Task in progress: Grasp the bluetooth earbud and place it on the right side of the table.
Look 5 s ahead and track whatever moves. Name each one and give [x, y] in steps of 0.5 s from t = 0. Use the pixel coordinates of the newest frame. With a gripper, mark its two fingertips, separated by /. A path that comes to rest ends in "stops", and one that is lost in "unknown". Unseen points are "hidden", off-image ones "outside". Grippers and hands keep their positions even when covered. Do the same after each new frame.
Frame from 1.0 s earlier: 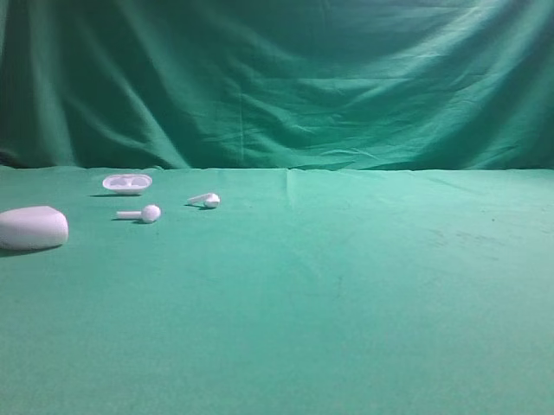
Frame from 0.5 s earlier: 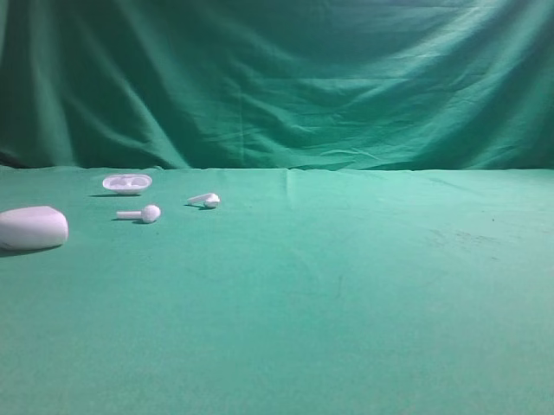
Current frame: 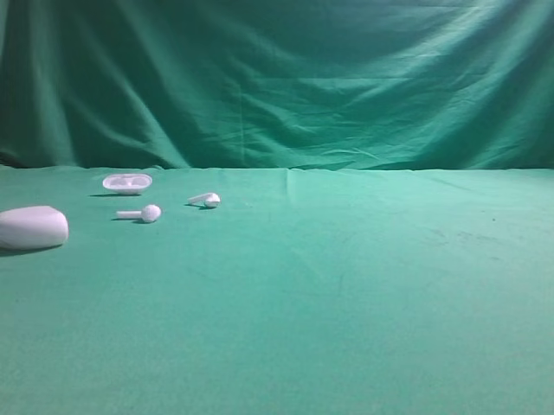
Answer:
white bluetooth earbud: [205, 201] [205, 201] [205, 201] [205, 201] [205, 201] [205, 201] [205, 200] [205, 198] [199, 150] [332, 32] [536, 127]
black robot gripper: outside outside outside outside [326, 96]/[348, 97] [211, 175]/[256, 169] [187, 205]/[243, 198] [204, 205]/[222, 204] [197, 154]/[216, 155] [324, 29]/[343, 29] outside

